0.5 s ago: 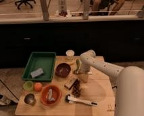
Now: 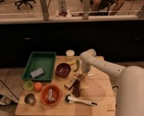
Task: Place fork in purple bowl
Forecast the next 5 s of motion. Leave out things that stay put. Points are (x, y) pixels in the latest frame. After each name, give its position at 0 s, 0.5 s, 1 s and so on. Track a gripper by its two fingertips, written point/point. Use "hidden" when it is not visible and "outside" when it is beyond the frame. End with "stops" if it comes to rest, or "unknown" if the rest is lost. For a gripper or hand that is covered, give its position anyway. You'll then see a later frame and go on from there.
metal fork: (84, 75) (83, 74) (82, 74) (81, 74) (80, 73) (79, 73) (77, 72) (76, 72) (75, 71) (74, 71) (74, 71)
robot's right gripper: (84, 76)/(83, 75) (83, 76)/(83, 76) (84, 75)/(83, 75) (84, 71)/(84, 71) (84, 70)/(84, 69) (82, 69)/(82, 68) (81, 69)/(80, 68) (79, 68)/(79, 68) (78, 68)/(77, 68) (77, 68)/(76, 67) (75, 68)/(74, 67)

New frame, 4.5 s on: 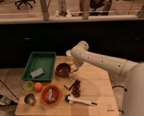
metal fork: (74, 71) (74, 71) (73, 70) (72, 70) (72, 70) (71, 69) (70, 69) (70, 69) (69, 68) (69, 68) (68, 68)
robot's right gripper: (77, 68)/(76, 67) (75, 68)/(74, 67) (73, 67)/(73, 66) (72, 66)/(72, 66) (72, 66)/(71, 66) (72, 65)/(71, 65) (71, 65)/(70, 65) (70, 65)/(69, 65) stops

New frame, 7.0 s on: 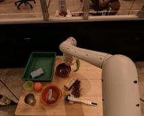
metal fork: (68, 67) (67, 68) (66, 69) (65, 68) stops
robot's right gripper: (68, 66)/(68, 66) (65, 66)/(64, 67) (66, 67)/(61, 68) (70, 67)/(57, 68) stops

